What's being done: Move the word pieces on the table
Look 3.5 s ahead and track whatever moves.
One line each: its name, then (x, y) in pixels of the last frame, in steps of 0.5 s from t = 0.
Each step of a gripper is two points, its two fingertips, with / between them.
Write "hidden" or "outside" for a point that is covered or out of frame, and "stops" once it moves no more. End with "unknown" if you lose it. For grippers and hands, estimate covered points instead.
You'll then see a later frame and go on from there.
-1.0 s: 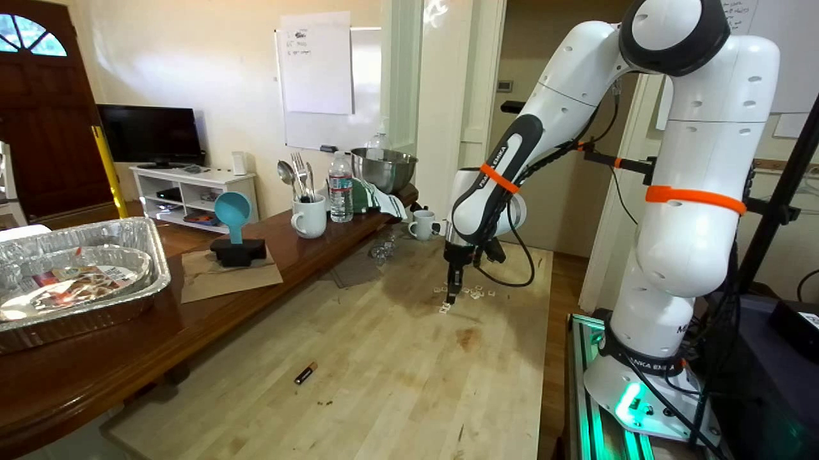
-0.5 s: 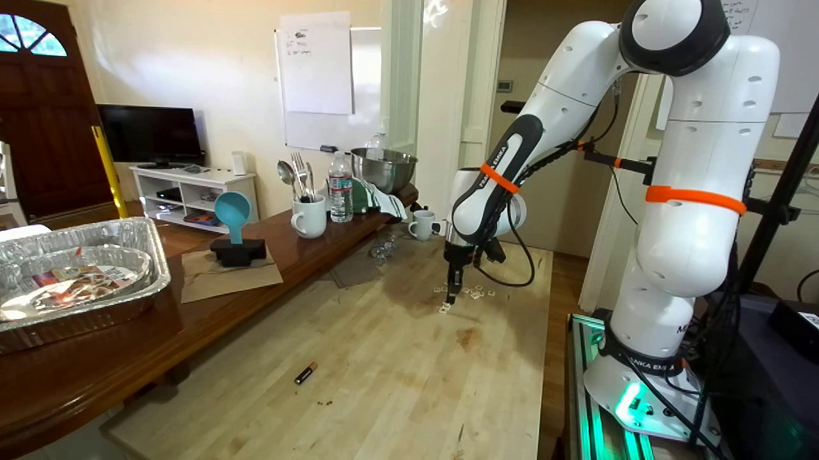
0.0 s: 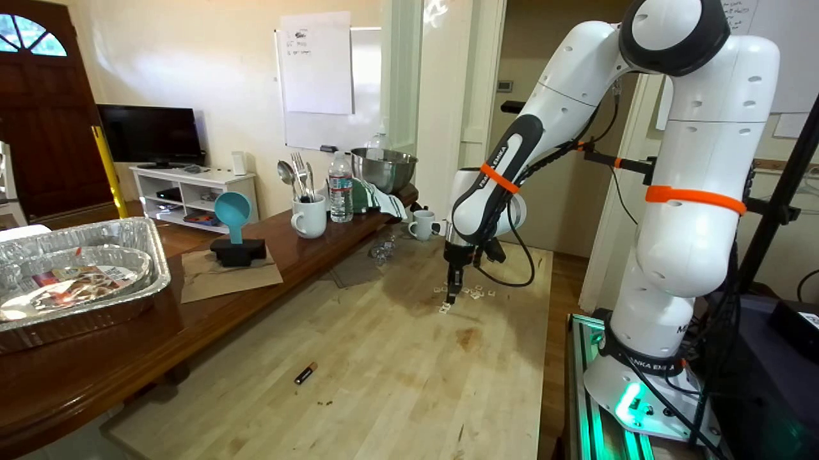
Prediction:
gripper: (450, 302)/(450, 302) (450, 302)/(450, 302) (450, 302)/(450, 303) (450, 302)/(450, 302) (447, 296)/(447, 296) (448, 297)/(448, 301) (448, 286)/(444, 299) (451, 279)/(444, 294)

